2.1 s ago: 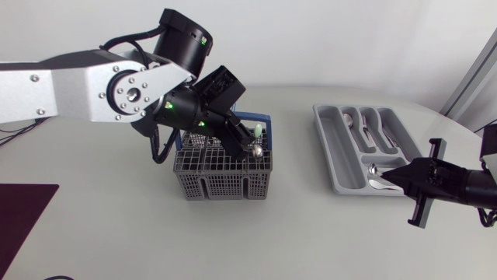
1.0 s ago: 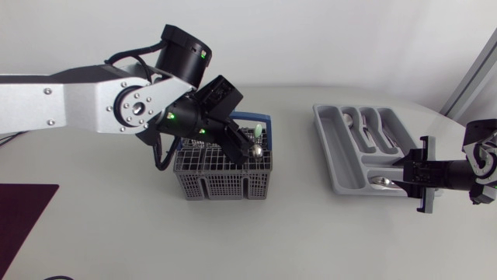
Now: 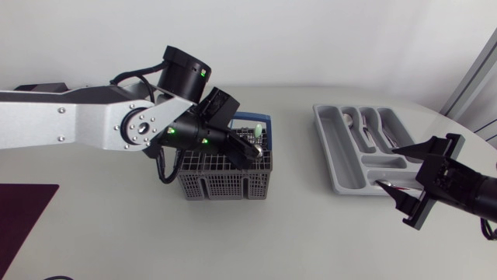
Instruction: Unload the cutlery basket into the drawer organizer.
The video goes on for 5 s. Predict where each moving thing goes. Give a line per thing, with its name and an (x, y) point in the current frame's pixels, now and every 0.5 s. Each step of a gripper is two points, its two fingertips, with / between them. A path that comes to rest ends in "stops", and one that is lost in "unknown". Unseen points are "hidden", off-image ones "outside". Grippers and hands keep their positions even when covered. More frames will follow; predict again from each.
small silver spoon: (256, 163) (256, 163) (256, 163) (256, 163) (256, 163) (256, 163) (256, 163) (258, 154) (258, 145) (258, 143) (280, 182)
robot's left gripper: (240, 146)/(260, 161) (242, 151)/(261, 163) (252, 149)/(263, 156) (256, 156)/(266, 162) (260, 161)/(264, 164) (262, 164)/(265, 166) (262, 164)/(264, 165) (264, 153)/(265, 155) (264, 147)/(265, 148) (261, 142)/(263, 143) (283, 195)/(284, 197)
robot's right gripper: (374, 184)/(391, 153) (365, 202)/(383, 170) (363, 208)/(381, 176) (363, 209)/(381, 177) (362, 212)/(380, 180) (362, 212)/(381, 181) (362, 213)/(381, 181) (361, 215)/(380, 183) (357, 213)/(378, 178) (346, 207)/(366, 167) (315, 222)/(324, 177)

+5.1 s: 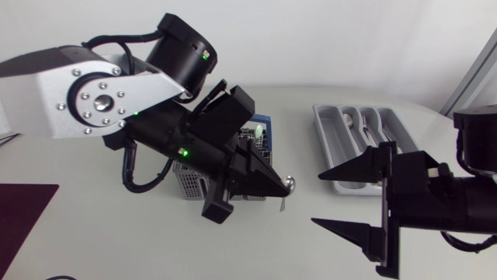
small silver spoon: (286, 192) (291, 198) (293, 201) (294, 204) (299, 205) (335, 194) (389, 178) (399, 179) (393, 184) stops
robot's left gripper: (286, 202)/(286, 204) (292, 206)/(292, 209) (293, 208)/(294, 211) (294, 213)/(294, 215) (291, 194)/(291, 211) (245, 125)/(257, 155) (211, 140)/(227, 169) (196, 148)/(212, 177) (183, 152)/(200, 184) (166, 166)/(182, 197) (163, 190)/(177, 221)
robot's right gripper: (310, 223)/(318, 178) (295, 222)/(298, 194) (291, 218)/(292, 203) (287, 217)/(288, 214) (287, 218)/(287, 218) (339, 186)/(339, 186) (383, 178)/(383, 178) (396, 182)/(396, 182) (390, 186)/(393, 179) (379, 179)/(393, 150) (306, 155)/(325, 129)

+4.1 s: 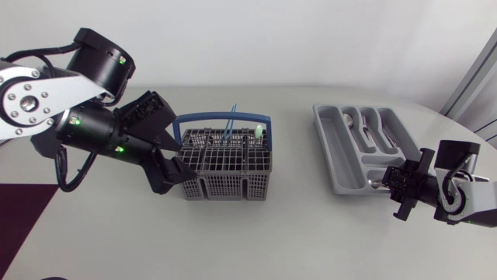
pair of blue chopsticks: (228, 133) (228, 133) (228, 133) (228, 133) (225, 132) (227, 132) (227, 131) (229, 133) (231, 135) (239, 146) (251, 163)
light green plastic spoon: (257, 141) (257, 141) (257, 141) (257, 141) (255, 141) (253, 144) (252, 145) (252, 150) (253, 155) (248, 169) (238, 190)
robot's left gripper: (180, 155)/(196, 186) (166, 173)/(180, 204) (163, 191)/(177, 222) (176, 208)/(180, 217) (186, 209)/(188, 214) (185, 194)/(188, 198) (177, 181)/(179, 185) (166, 172)/(169, 176) (172, 172)/(174, 175) (180, 152)/(183, 154) (198, 135)/(201, 138)
robot's right gripper: (389, 185)/(394, 174) (364, 175)/(379, 145) (297, 150)/(316, 126) (270, 126)/(280, 119) (263, 126)/(264, 126) (268, 150)/(269, 150) (280, 142)/(280, 142) (262, 125)/(262, 125) (259, 143)/(260, 143) (262, 172)/(262, 172) (252, 195)/(252, 195)

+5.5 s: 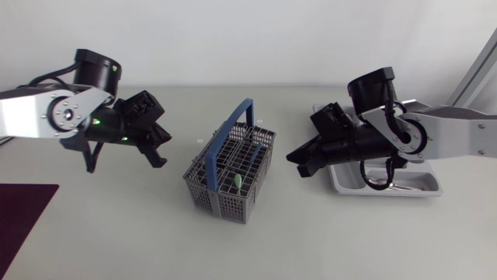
pair of blue chopsticks: (251, 163) (251, 163) (251, 163) (251, 163) (251, 163) (250, 163) (251, 158) (255, 149) (265, 136) (304, 119) (361, 125)
robot's left gripper: (170, 142)/(172, 146) (176, 186)/(178, 192) (183, 190)/(185, 200) (180, 179)/(187, 206) (173, 169)/(184, 205) (169, 164)/(181, 202) (168, 162)/(181, 200) (166, 159)/(180, 198) (163, 159)/(178, 198) stops
robot's right gripper: (287, 160)/(287, 160) (283, 144)/(284, 144) (269, 159)/(278, 149) (260, 170)/(275, 150) (249, 166)/(265, 146) (250, 154)/(255, 147) (253, 148)/(253, 147) (256, 138)/(256, 137) (263, 123)/(263, 123) (307, 107)/(307, 107) (371, 112)/(371, 112)

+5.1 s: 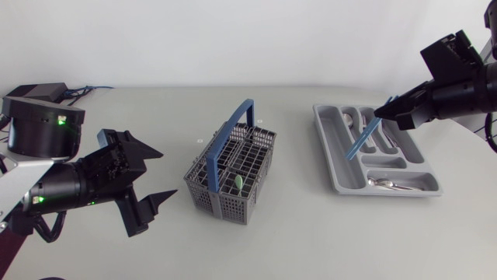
pair of blue chopsticks: (371, 128) (360, 145) (354, 151) (347, 158) stops
light green plastic spoon: (239, 191) (239, 191) (239, 191) (239, 191) (239, 191) (239, 191) (239, 191) (225, 183) (211, 176) (196, 168) (197, 168)
robot's left gripper: (164, 161)/(178, 201) (165, 161)/(179, 202) (166, 162)/(180, 203) (164, 162)/(178, 202) (167, 171)/(179, 211) (179, 199)/(184, 231) (195, 215)/(196, 223) (190, 191)/(191, 196) (183, 169)/(185, 173) (186, 164)/(188, 169) (166, 153)/(169, 159)
robot's right gripper: (373, 116)/(374, 116) (364, 129)/(364, 129) (348, 138)/(349, 137) (338, 132)/(353, 128) (304, 113)/(328, 103) (279, 126)/(299, 118) (271, 129)/(273, 128) (276, 144)/(276, 144) (267, 163)/(267, 163) (279, 169)/(279, 169) (300, 161)/(308, 156)

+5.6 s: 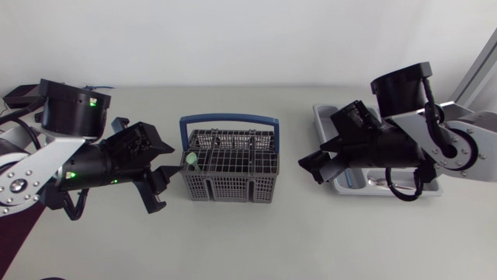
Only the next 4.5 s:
light green plastic spoon: (197, 169) (197, 169) (197, 169) (198, 167) (197, 162) (193, 151) (187, 141) (203, 129) (251, 128) (262, 130)
robot's left gripper: (175, 157)/(184, 178) (182, 157)/(192, 177) (189, 157)/(197, 169) (195, 162)/(196, 164) (192, 155)/(193, 157) (189, 144)/(190, 146) (178, 137)/(180, 140) (191, 116)/(193, 119) (240, 121)/(242, 123) (253, 121)/(255, 123)
robot's right gripper: (298, 165)/(321, 149) (295, 168)/(319, 151) (295, 169)/(319, 152) (295, 171)/(319, 154) (296, 169)/(321, 151) (297, 169)/(323, 150) (295, 174)/(323, 148) (281, 174)/(313, 136) (265, 159)/(296, 119) (249, 154)/(274, 121)

